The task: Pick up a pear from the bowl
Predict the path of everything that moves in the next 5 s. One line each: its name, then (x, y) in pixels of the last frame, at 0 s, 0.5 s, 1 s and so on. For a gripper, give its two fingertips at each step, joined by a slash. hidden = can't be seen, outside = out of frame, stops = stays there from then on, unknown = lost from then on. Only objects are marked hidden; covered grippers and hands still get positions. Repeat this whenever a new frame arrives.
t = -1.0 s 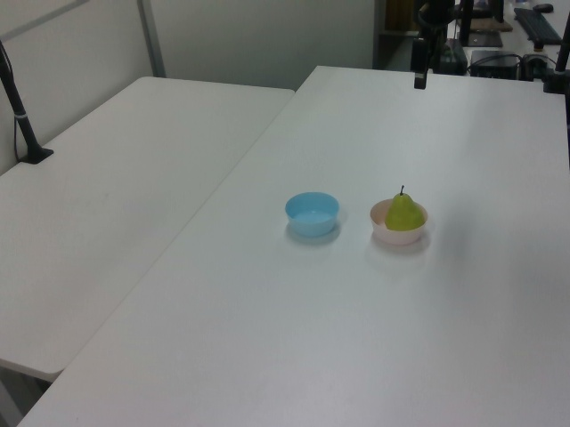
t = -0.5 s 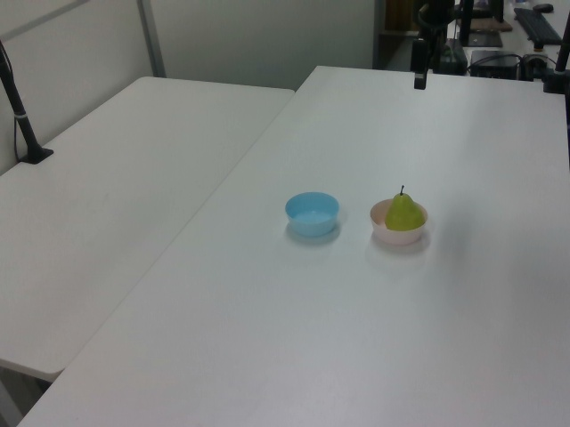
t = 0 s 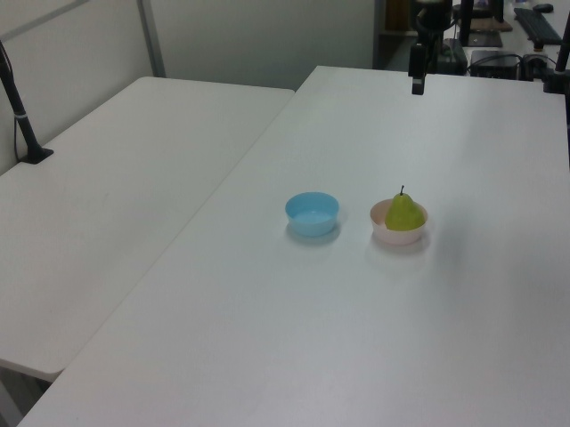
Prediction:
green pear: (404, 216) (404, 216) (404, 216) (404, 216) (404, 216) (403, 213) (407, 177) (419, 117) (425, 91) (416, 108) (407, 141)
black robot gripper: (418, 93)/(423, 76) (414, 122)/(420, 99) (409, 177)/(413, 148) (400, 212)/(404, 184) (399, 225)/(402, 205) (397, 224)/(401, 207) (401, 188)/(405, 171) (414, 128)/(417, 113) (420, 101)/(423, 87) (411, 118)/(414, 106) (401, 150)/(405, 138)

